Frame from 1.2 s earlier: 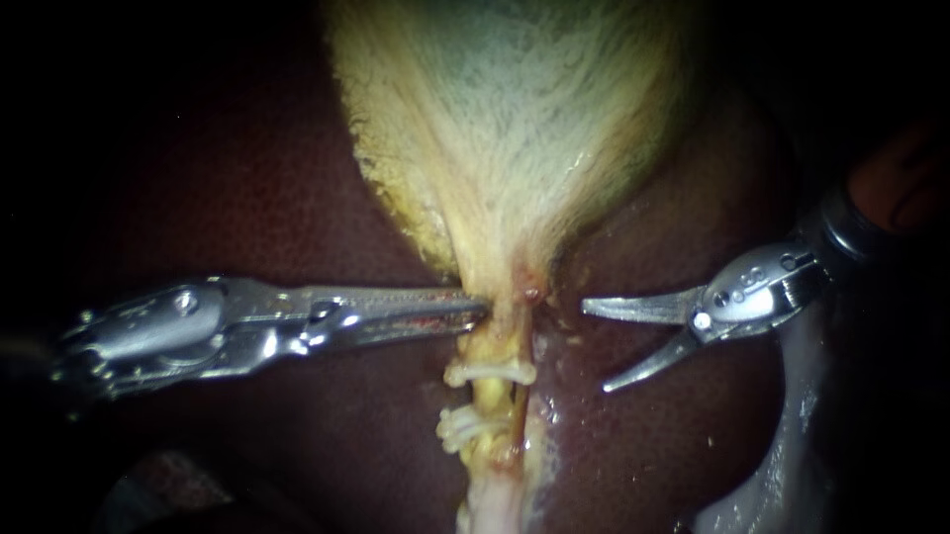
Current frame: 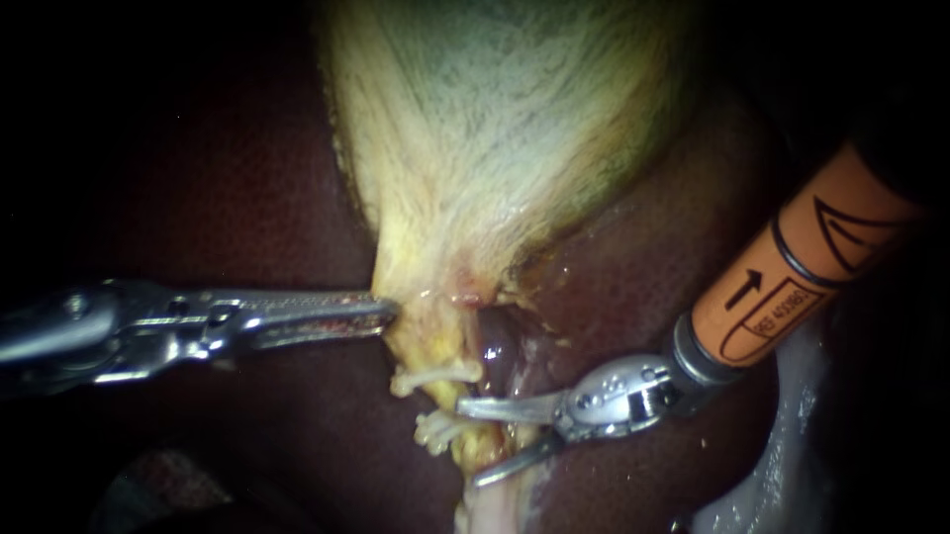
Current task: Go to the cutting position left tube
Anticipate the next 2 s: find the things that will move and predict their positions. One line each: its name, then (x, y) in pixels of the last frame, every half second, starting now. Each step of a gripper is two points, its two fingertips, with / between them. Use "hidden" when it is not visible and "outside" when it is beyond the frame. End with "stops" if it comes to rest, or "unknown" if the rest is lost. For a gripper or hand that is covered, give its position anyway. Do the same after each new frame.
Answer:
white surgical clip: (436, 377) (433, 384) (430, 392) stops
white surgical clip: (445, 424) (443, 432) (442, 440) stops
white surgical clip: (451, 436) (449, 444) (448, 452) stops
left gripper: (398, 307)/(393, 319) (397, 318)/(392, 330) (397, 328)/(391, 341) stops
right gripper: (457, 405)/(477, 482) (450, 399)/(459, 474) (442, 394)/(441, 466) (428, 400)/(414, 473) (419, 404)/(399, 476)

